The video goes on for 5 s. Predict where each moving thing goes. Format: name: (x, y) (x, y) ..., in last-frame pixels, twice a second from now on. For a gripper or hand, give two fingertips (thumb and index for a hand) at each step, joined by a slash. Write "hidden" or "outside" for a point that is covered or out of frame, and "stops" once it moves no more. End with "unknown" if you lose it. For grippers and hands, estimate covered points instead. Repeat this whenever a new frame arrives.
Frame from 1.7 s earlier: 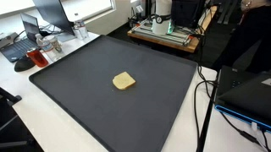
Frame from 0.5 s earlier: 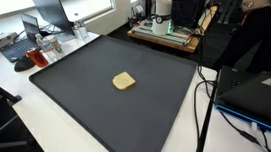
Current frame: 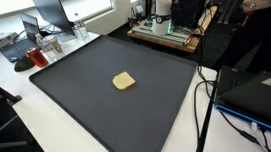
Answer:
gripper: (150, 4)/(169, 10) (143, 24)/(161, 33) (145, 40)/(163, 51) (144, 43)/(162, 54) (143, 44)/(161, 56) (139, 55)/(155, 69) (135, 60)/(147, 78) (131, 57)/(139, 77) (118, 61)/(129, 79) (98, 60)/(114, 72) (91, 62)/(110, 67)

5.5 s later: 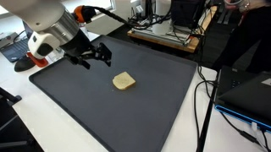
human hand on the left: (229, 1)/(226, 6) (219, 0)/(216, 4) outside outside outside outside outside outside outside outside outside
gripper: (90, 67)/(109, 65) (87, 67)/(103, 60) (82, 67)/(96, 60) (79, 68)/(93, 64) (83, 61)/(95, 60) (95, 54)/(105, 53) (111, 44)/(121, 44) (126, 34)/(136, 38) (132, 27)/(144, 35) (129, 35)/(142, 44) (121, 54)/(132, 63)

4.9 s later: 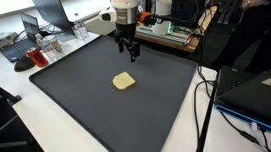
gripper: (122, 52)/(133, 61) (122, 63)/(132, 72) (121, 68)/(131, 78) (119, 74)/(126, 81) (119, 78)/(124, 85) (119, 79)/(124, 85) (121, 81)/(123, 84) (122, 82)/(122, 82) (125, 81)/(125, 82) stops

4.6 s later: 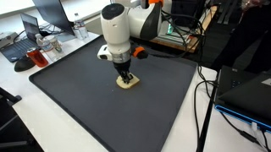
gripper: (125, 81)/(125, 82) (124, 81)/(125, 81) (123, 78)/(127, 83) (123, 72)/(133, 82) (126, 68)/(135, 82) (125, 68)/(133, 84) (127, 71)/(133, 87) (126, 73)/(133, 89) (127, 68)/(136, 82) (131, 61)/(141, 72) (132, 59)/(144, 67)

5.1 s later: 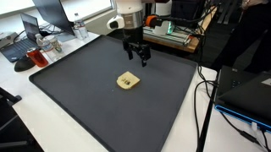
human hand on the left: outside outside outside (226, 2)/(221, 6) (228, 9)/(220, 16) (239, 13)/(231, 22) (251, 17)/(243, 27) (264, 15)/(256, 24) outside outside outside
gripper: (132, 59)/(144, 66) (126, 58)/(137, 62) (122, 57)/(132, 59) (119, 61)/(128, 63) (115, 67)/(125, 67) (109, 73)/(119, 74) (110, 79)/(122, 82) (112, 81)/(125, 87) (114, 83)/(129, 92) (114, 85)/(129, 96) (116, 87)/(129, 101)

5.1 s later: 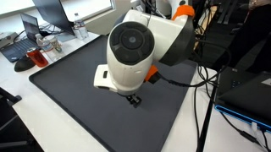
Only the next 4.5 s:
gripper: (118, 86)/(131, 101) (121, 78)/(133, 93) (125, 68)/(138, 82) (126, 60)/(138, 71) (126, 55)/(139, 62) (131, 56)/(144, 59) (131, 57)/(145, 60) (128, 65)/(143, 66) (123, 70)/(138, 71) (120, 74)/(134, 75)

